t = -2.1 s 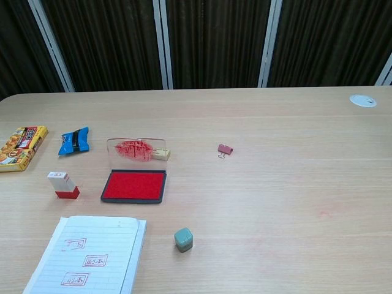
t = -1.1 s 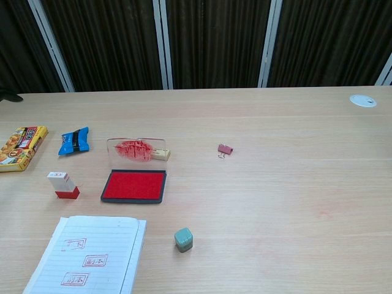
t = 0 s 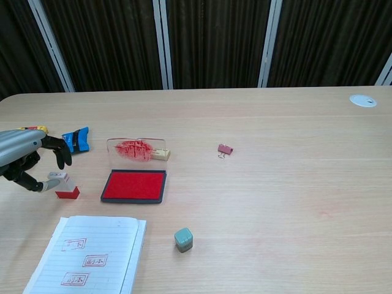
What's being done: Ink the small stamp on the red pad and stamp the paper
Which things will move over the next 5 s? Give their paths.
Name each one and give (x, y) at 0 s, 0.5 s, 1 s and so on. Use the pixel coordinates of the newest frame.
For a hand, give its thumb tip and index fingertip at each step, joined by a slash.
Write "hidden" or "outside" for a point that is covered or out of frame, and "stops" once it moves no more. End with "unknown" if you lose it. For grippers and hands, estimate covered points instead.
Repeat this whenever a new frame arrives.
small white stamp with red base: (64, 186) (64, 186) (64, 186) (63, 183) (76, 174) (110, 166) (121, 170) (122, 177) (122, 178) (120, 177) (122, 170)
robot hand: (59, 181)/(62, 168) (61, 181)/(61, 171) (62, 182)/(61, 176) (62, 177)/(60, 172) (75, 169)/(72, 163) (110, 163)/(108, 157) (122, 166)/(119, 161) (123, 175)/(120, 169) (124, 177)/(121, 171) (121, 175)/(119, 169) (122, 167)/(120, 161)

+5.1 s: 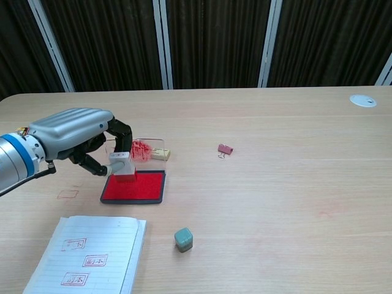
small white stamp with red base: (123, 167) (110, 201) (113, 221) (111, 228) (110, 230) (109, 231) (108, 232) (100, 186) (72, 176) (62, 185) (68, 191)
robot hand: (123, 164)/(121, 158) (108, 198)/(109, 190) (111, 219)/(112, 210) (110, 227)/(111, 219) (110, 230)/(110, 221) (108, 233)/(109, 223) (108, 233)/(108, 222) (99, 186)/(99, 176) (72, 175)/(70, 165) (63, 183)/(60, 175) (67, 193)/(70, 181)

